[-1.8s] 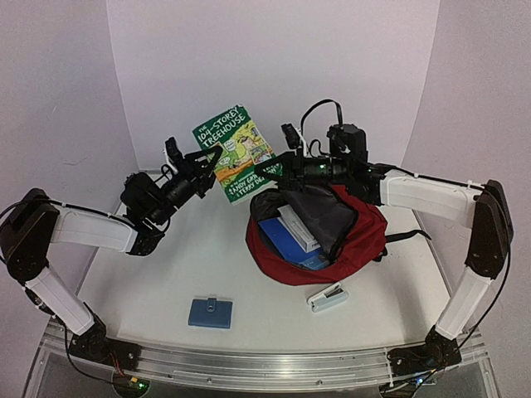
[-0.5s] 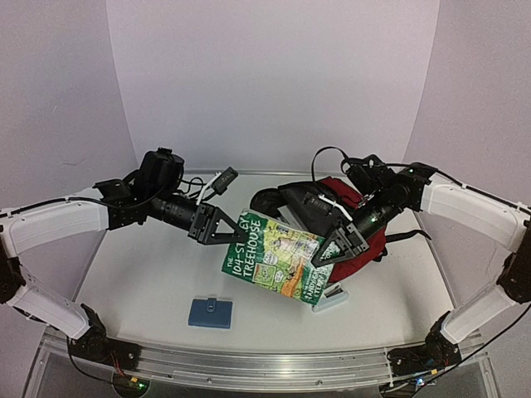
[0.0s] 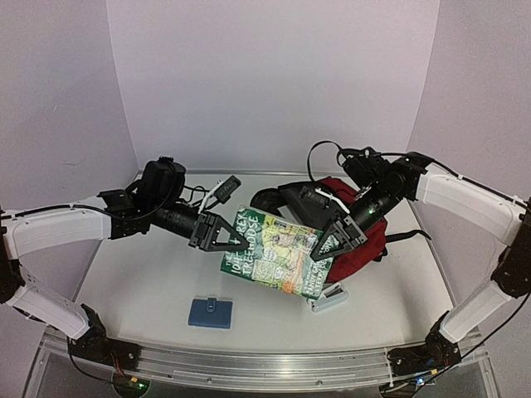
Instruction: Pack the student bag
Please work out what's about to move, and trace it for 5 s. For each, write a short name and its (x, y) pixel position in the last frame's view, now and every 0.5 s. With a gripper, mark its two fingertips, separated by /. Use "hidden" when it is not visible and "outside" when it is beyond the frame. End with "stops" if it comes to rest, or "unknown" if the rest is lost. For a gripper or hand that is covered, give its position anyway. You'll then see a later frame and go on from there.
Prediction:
green paperback book: (280, 252) (247, 214) (210, 208) (213, 217) (237, 220) (264, 213) (284, 215) (299, 214) stops
red backpack: (315, 234) (315, 234) (315, 234) (314, 233) (310, 231) (301, 232) stops
left gripper: (248, 245)/(246, 246) (223, 214)/(221, 218) (192, 210)/(189, 215) (195, 219)/(192, 224) (218, 222)/(215, 226) (246, 213)/(243, 218) (272, 214)/(269, 219) (290, 209)/(285, 216) (280, 211)/(274, 220) (285, 217)/(279, 225) (287, 223)/(279, 232)
right gripper: (312, 257)/(318, 260) (303, 211)/(327, 212) (298, 216)/(307, 218) (302, 216)/(307, 218) (303, 197)/(307, 198) (302, 191)/(306, 193) (300, 192)/(303, 193) (299, 194)/(302, 196) (301, 196)/(304, 198) (301, 197)/(304, 198) (296, 199)/(304, 201)

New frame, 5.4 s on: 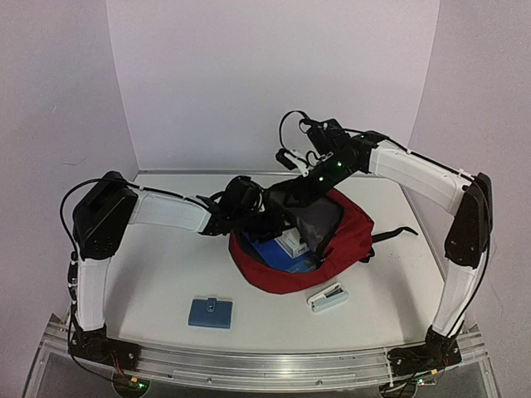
red backpack: (300, 235) (300, 235) (298, 236) (293, 239) (285, 244) (281, 246) (279, 246) (277, 245) (274, 244) (273, 242) (272, 239)
left gripper: (292, 224)/(282, 233) (253, 206)/(242, 213) (234, 222)/(225, 228) (233, 223)/(224, 229) (222, 220)/(213, 229) (217, 225)/(204, 235) (214, 232)/(200, 242) (207, 231)/(198, 239) (201, 230)/(196, 235) (195, 228)/(193, 231) (190, 227)/(189, 230)
right gripper: (285, 204)/(302, 206) (317, 189)/(332, 192) (318, 208)/(329, 208) (309, 213)/(314, 214) (269, 226)/(274, 228) (270, 231)/(282, 232) (291, 222)/(312, 224) (281, 212)/(304, 215) (271, 202)/(295, 206) (231, 222)/(252, 226) (226, 245)/(236, 251)

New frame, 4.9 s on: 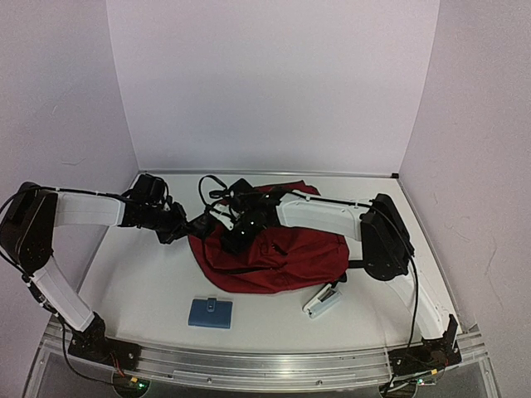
left gripper: (191, 227)/(189, 231) (189, 224)/(187, 228) (193, 218)/(185, 225) (198, 214)/(190, 222) (205, 211)/(194, 220) (214, 211)/(202, 218) (212, 220)/(204, 226) (212, 222)/(206, 227) (211, 225)/(208, 228) (208, 215)/(206, 218) (205, 207)/(203, 209)
right gripper: (224, 247)/(235, 253) (231, 237)/(243, 244) (227, 248)/(246, 252) (220, 223)/(234, 230) (224, 229)/(235, 237) (229, 235)/(239, 241) (234, 239)/(244, 245) (235, 240)/(245, 246) (235, 240)/(245, 246) (231, 234)/(244, 240) (230, 218)/(245, 223)

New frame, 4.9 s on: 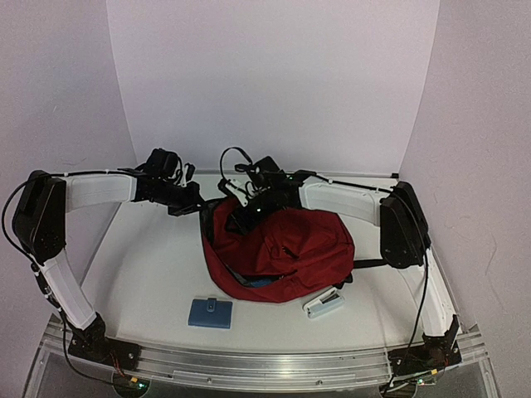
left gripper: (205, 205)/(203, 207) (205, 208)/(203, 210) (204, 206)/(202, 209) (203, 200)/(198, 203) (203, 191)/(194, 196) (243, 222)/(235, 225) (284, 269)/(272, 273) (293, 278)/(283, 283) (288, 282)/(282, 285) (279, 284)/(275, 285) (266, 285)/(262, 287)
right gripper: (227, 228)/(242, 233) (235, 217)/(245, 222) (241, 221)/(249, 226) (239, 223)/(252, 228) (241, 219)/(261, 224) (311, 210)/(332, 216) (334, 237)/(350, 238) (334, 239)/(348, 240) (334, 241)/(347, 242) (339, 242)/(347, 244) (347, 237)/(350, 238)

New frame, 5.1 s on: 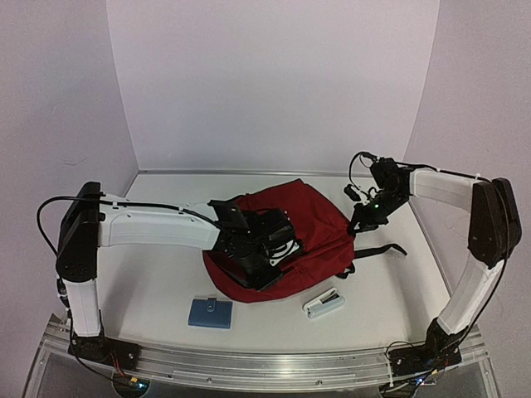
red backpack: (278, 241) (287, 236) (289, 237) (290, 237) (290, 237) (295, 232) (296, 234) (297, 236) (300, 239) (304, 241) (305, 241)
left gripper: (261, 288)/(258, 289) (247, 268)/(244, 269) (254, 266)/(251, 268) (255, 263)/(252, 265) (242, 255)/(239, 258) (238, 244)/(236, 246) (247, 250)/(244, 253) (245, 249)/(243, 252) (239, 238)/(237, 241) (237, 232)/(236, 235) (238, 231)/(237, 234)
right gripper: (349, 231)/(353, 233) (360, 227)/(364, 228) (315, 245)/(334, 245) (291, 263)/(317, 263) (295, 270)/(321, 276) (323, 246)/(351, 257) (298, 258)/(326, 261) (280, 276)/(308, 278) (305, 277)/(331, 281) (308, 268)/(334, 274) (279, 266)/(304, 273)

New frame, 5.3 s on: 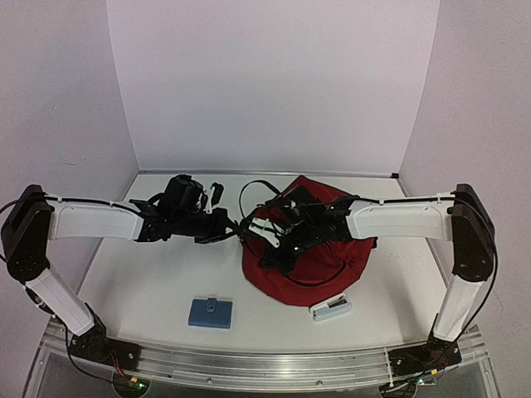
red backpack: (306, 242) (311, 246) (311, 246) (314, 248) (321, 250) (311, 244) (286, 235) (279, 235) (278, 237) (276, 239) (275, 241)
light blue stapler: (331, 308) (344, 315) (345, 315) (347, 316) (352, 319) stops
left gripper: (239, 231)/(237, 233) (243, 234)/(241, 237) (247, 231)/(246, 234) (251, 232)/(249, 234) (263, 222)/(261, 224) (254, 203)/(253, 205) (234, 190)/(220, 199) (228, 196)/(211, 206) (226, 207)/(210, 217) (224, 218)/(209, 227) (222, 229)/(207, 237)
right gripper: (260, 265)/(285, 273) (276, 274)/(305, 282) (262, 265)/(287, 273) (258, 263)/(282, 274) (273, 275)/(302, 286) (264, 263)/(293, 268) (311, 214)/(335, 220) (313, 212)/(336, 217) (301, 223)/(324, 227) (288, 234)/(312, 238) (276, 245)/(299, 248)

